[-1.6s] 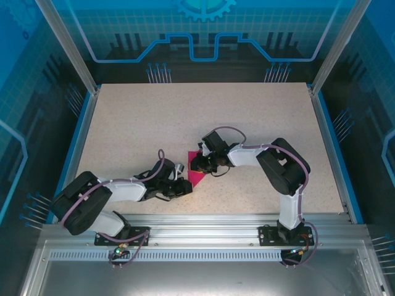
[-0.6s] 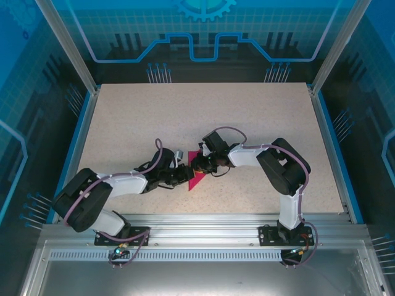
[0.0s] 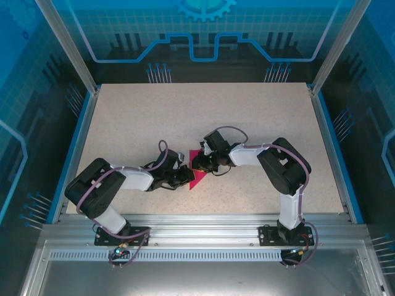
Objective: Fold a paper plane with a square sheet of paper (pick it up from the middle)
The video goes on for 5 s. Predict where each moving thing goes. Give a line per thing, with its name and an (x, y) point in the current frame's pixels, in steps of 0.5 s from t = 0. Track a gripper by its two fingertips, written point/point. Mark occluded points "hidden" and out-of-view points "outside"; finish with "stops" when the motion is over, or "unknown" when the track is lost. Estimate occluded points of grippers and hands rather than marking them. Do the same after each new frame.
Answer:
robot's left gripper: (193, 179)/(194, 178) (193, 179)/(194, 179) (194, 179)/(194, 179) (194, 179)/(194, 179) (194, 179)/(194, 179) (194, 179)/(194, 179) (194, 178)/(195, 178) (193, 182)/(193, 181) (191, 188)/(193, 187) (181, 195)/(185, 194) (197, 177)/(201, 176)
robot's right gripper: (192, 168)/(195, 169) (195, 163)/(197, 164) (196, 167)/(197, 168) (199, 158)/(200, 158) (199, 151)/(201, 152) (207, 138)/(209, 139) (196, 158)/(198, 158) stops

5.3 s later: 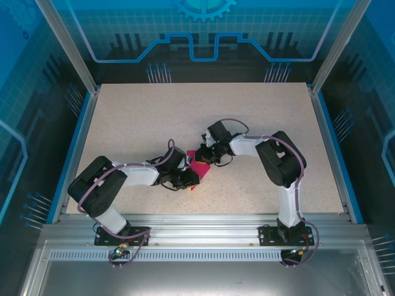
robot's left gripper: (196, 185)/(199, 184) (193, 188)/(196, 187) (186, 193)/(190, 192) (198, 173)/(200, 173) (194, 181)/(194, 181) (194, 181)/(194, 181) (194, 181)/(194, 181) (194, 181)/(194, 181) (190, 183)/(193, 183) (193, 167)/(196, 166) (189, 173)/(191, 172)
robot's right gripper: (196, 161)/(197, 162) (196, 161)/(197, 162) (196, 161)/(197, 162) (196, 161)/(197, 162) (196, 160)/(198, 161) (193, 167)/(195, 168) (195, 163)/(197, 164) (199, 152)/(201, 152) (207, 149)/(211, 150) (204, 167)/(211, 169) (198, 167)/(205, 169)

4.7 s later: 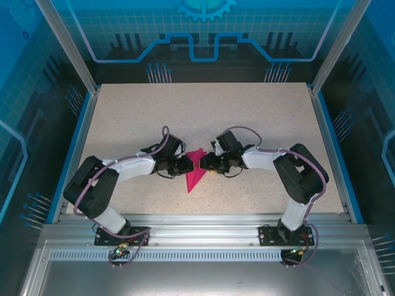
pink folded paper: (195, 168) (194, 167) (194, 167) (203, 161) (203, 168) (196, 175) (192, 175) (190, 175) stops
robot's left gripper: (190, 170)/(192, 169) (189, 173)/(190, 173) (188, 175)/(189, 175) (178, 168)/(181, 166) (148, 172)/(156, 168) (140, 175)/(149, 169) (146, 178)/(156, 172) (162, 183)/(171, 178) (166, 184)/(178, 178) (168, 183)/(181, 176) (169, 183)/(181, 177)
robot's right gripper: (201, 167)/(208, 169) (196, 168)/(202, 170) (192, 169)/(195, 170) (201, 157)/(202, 157) (209, 167)/(211, 166) (183, 183)/(193, 176) (195, 183)/(198, 181) (197, 179)/(199, 179) (203, 181)/(204, 181) (203, 179)/(205, 179) (197, 178)/(199, 178)

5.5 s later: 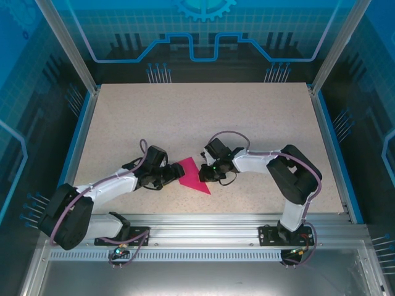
pink folded paper: (191, 175) (190, 175) (190, 175) (191, 174) (194, 173) (195, 173) (196, 173) (196, 173) (196, 172) (198, 170) (199, 168)
robot's left gripper: (169, 181)/(182, 174) (173, 181)/(185, 174) (178, 181)/(189, 174) (184, 176)/(190, 172) (189, 171)/(189, 171) (190, 172)/(190, 172) (190, 172)/(191, 172) (191, 172)/(191, 172) (188, 170)/(192, 167) (182, 167)/(188, 162) (187, 168)/(193, 164)
robot's right gripper: (201, 180)/(203, 180) (201, 179)/(202, 179) (201, 179)/(202, 179) (201, 178)/(203, 179) (205, 173)/(209, 173) (199, 189)/(205, 182) (194, 188)/(198, 180) (196, 183)/(197, 180) (197, 182)/(197, 182) (202, 177)/(202, 177) (203, 177)/(203, 177)

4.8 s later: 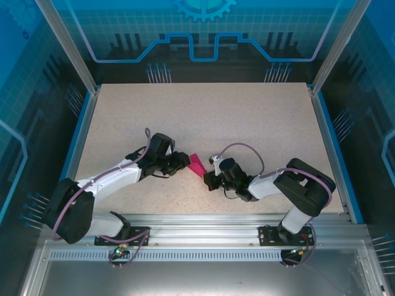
robot's left gripper: (183, 167)/(189, 163) (191, 171)/(197, 168) (198, 168)/(203, 165) (199, 167)/(204, 164) (200, 166)/(205, 164) (200, 166)/(204, 164) (200, 166)/(204, 164) (201, 167)/(206, 164) (204, 166)/(209, 162) (204, 168)/(209, 166) (204, 168)/(209, 166)
robot's right gripper: (204, 176)/(204, 176) (203, 175)/(203, 175) (203, 175)/(203, 175) (204, 177)/(206, 177) (208, 178)/(208, 178) (207, 177)/(210, 177) (210, 180)/(211, 180) (209, 179)/(209, 179) (208, 179)/(208, 179) (208, 179)/(211, 179) (211, 182)/(212, 182)

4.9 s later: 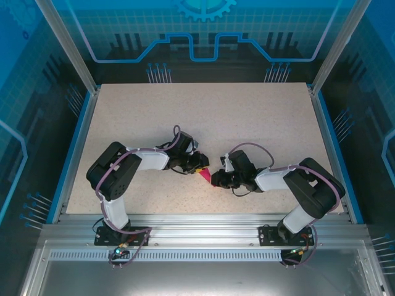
robot's right gripper: (211, 181)/(212, 181) (213, 183)/(213, 183) (213, 184)/(216, 185) (216, 186)/(220, 187) (220, 187)/(223, 188) (219, 180)/(219, 180) (210, 181)/(210, 181) (213, 184)/(213, 184) (217, 188)/(217, 188) (219, 190)/(220, 190) (220, 187)/(221, 187)

